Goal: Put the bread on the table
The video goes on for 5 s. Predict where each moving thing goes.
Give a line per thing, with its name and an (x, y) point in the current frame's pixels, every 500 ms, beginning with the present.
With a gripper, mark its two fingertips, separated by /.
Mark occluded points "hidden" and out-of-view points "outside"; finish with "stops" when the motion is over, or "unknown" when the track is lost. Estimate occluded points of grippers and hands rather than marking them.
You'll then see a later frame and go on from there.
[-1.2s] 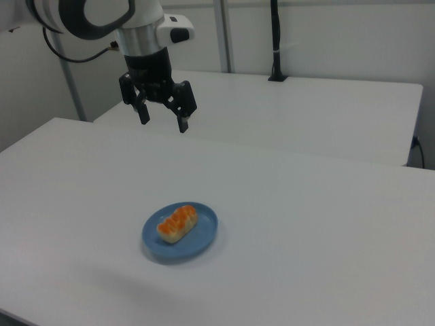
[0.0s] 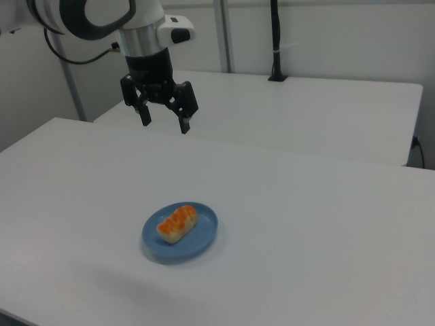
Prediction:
orange-topped bread roll: (177, 224) (177, 224) (177, 224) (177, 224) (177, 224) (177, 224) (184, 212) (200, 191) (211, 190) (223, 188) (225, 187)
gripper: (185, 131)/(150, 125) (185, 133)/(149, 130) (188, 153)/(154, 149) (185, 187)/(155, 181) (190, 215)/(163, 208) (190, 224)/(165, 217) (181, 221)/(175, 219) (207, 181)/(201, 179) (228, 181)/(222, 180) (231, 185)/(212, 182) (228, 163)/(202, 158)

